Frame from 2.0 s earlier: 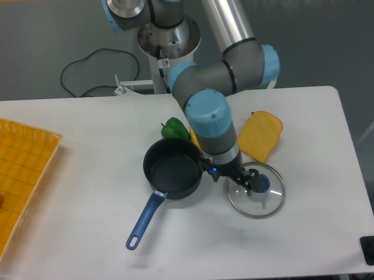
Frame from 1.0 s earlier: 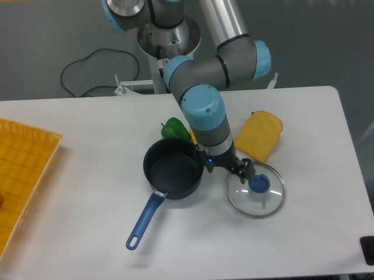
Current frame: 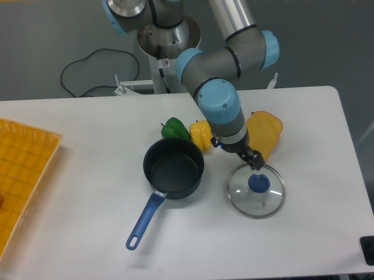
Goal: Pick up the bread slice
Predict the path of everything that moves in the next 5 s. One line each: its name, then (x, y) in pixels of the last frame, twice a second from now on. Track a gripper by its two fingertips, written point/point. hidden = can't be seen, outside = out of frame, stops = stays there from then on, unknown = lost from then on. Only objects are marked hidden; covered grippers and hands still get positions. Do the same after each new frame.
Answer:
gripper: (253, 168)/(228, 150) (269, 145)/(247, 124) (273, 143)/(263, 115) (282, 144)/(276, 116) (280, 147)/(279, 121) (279, 133)/(281, 108) (277, 130)/(279, 104) (276, 132)/(276, 108) (276, 136)/(276, 112) (275, 138)/(275, 116) (276, 135)/(276, 121)

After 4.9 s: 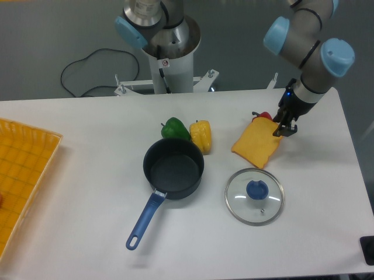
gripper: (276, 136)/(276, 121) (277, 135)/(276, 121) (282, 142)/(278, 117) (290, 127)/(284, 100) (282, 131)/(276, 106) (274, 134)/(269, 108) (270, 135)/(265, 110) (272, 138)/(266, 113) (272, 140)/(267, 116) (271, 136)/(268, 123) (272, 134)/(271, 127)

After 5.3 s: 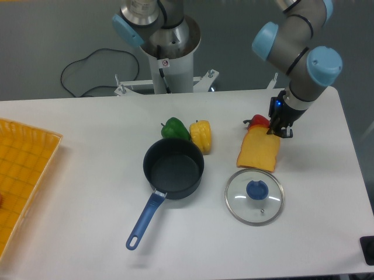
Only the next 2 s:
bread slice: (259, 149) (253, 146) (243, 139) (221, 130) (213, 131)
gripper: (271, 133)/(270, 130) (269, 134)/(268, 132) (259, 125)/(258, 123) (232, 115)/(231, 113) (224, 118)/(223, 116)

